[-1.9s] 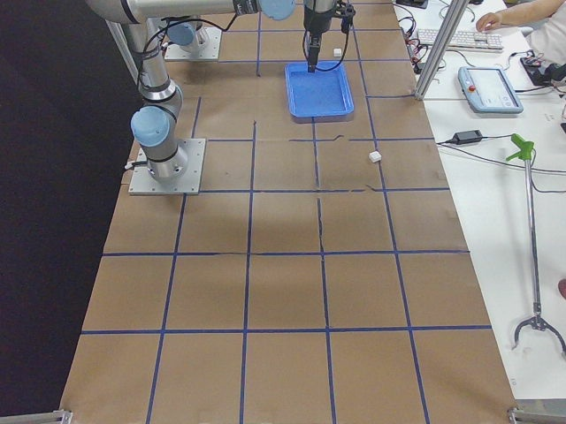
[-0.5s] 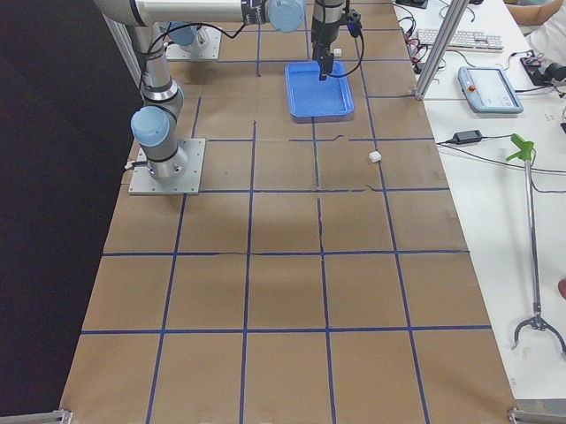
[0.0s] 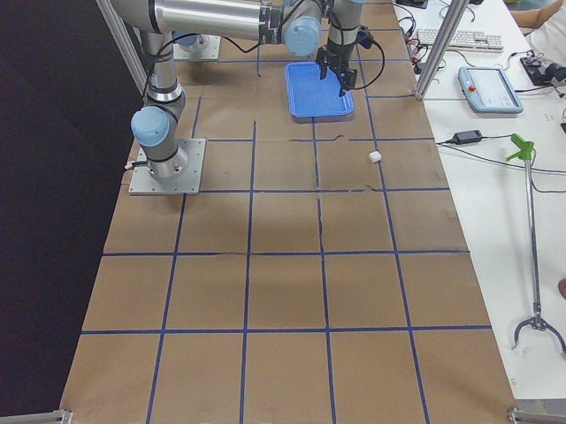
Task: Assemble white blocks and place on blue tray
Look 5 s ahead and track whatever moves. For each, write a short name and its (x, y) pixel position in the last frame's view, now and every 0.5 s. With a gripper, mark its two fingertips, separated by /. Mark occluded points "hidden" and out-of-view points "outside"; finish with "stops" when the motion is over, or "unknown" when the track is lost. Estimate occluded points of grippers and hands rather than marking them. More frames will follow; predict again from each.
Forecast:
small white block: (375, 156) (375, 156) (375, 156) (375, 156) (375, 156) (375, 156) (375, 156) (375, 156) (376, 155) (379, 150) (383, 145)
small white block: hidden hidden hidden hidden hidden (333, 47) (327, 56) (318, 69) (314, 72) hidden hidden
robot's left gripper: (326, 15)/(329, 25) (336, 33)/(339, 44) (334, 46)/(337, 56) (335, 52)/(337, 60) (338, 50)/(339, 54) (335, 45)/(336, 49) (327, 57)/(327, 61) (318, 69)/(316, 74) (317, 75)/(311, 77) (319, 88)/(311, 88) (321, 90)/(309, 91)
robot's right gripper: (324, 80)/(341, 96) (339, 102)/(364, 109) (358, 122)/(384, 121) (376, 137)/(398, 130) (371, 148)/(392, 141) (363, 154)/(382, 147) (366, 158)/(385, 151) (369, 159)/(383, 153) (370, 159)/(381, 154) (374, 158)/(381, 155) (377, 148)/(386, 145)

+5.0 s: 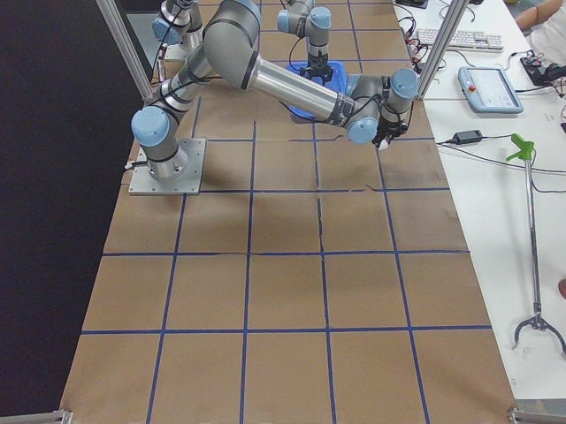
small white block: (383, 144) (364, 126) (346, 108) (331, 95) (325, 95) (319, 95) stops
robot's left gripper: (322, 89)/(308, 90) (329, 70)/(309, 73) (325, 31)/(306, 37) outside/(306, 9) outside outside stops
robot's right gripper: (377, 146)/(386, 144) (361, 132)/(371, 132) (337, 113)/(346, 113) (324, 92)/(333, 92) (318, 92)/(326, 92) (314, 97)/(322, 96) stops

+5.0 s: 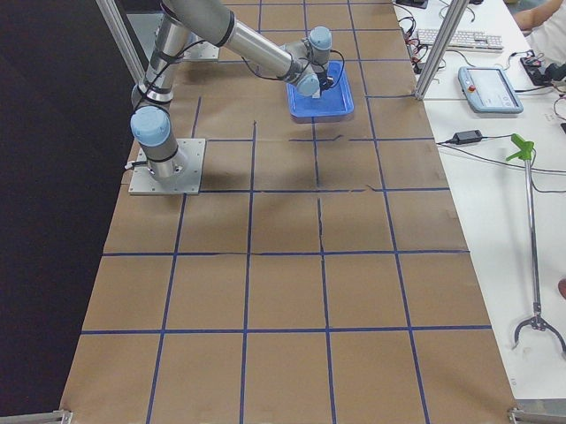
robot's right gripper: (311, 95)/(319, 95) (311, 95)/(319, 95) (311, 95)/(319, 95) (310, 94)/(319, 94) (310, 94)/(319, 94) (309, 94)/(319, 94) (307, 89)/(325, 91) (312, 85)/(331, 90) (315, 83)/(333, 92) (314, 73)/(327, 89) (307, 64)/(314, 82)

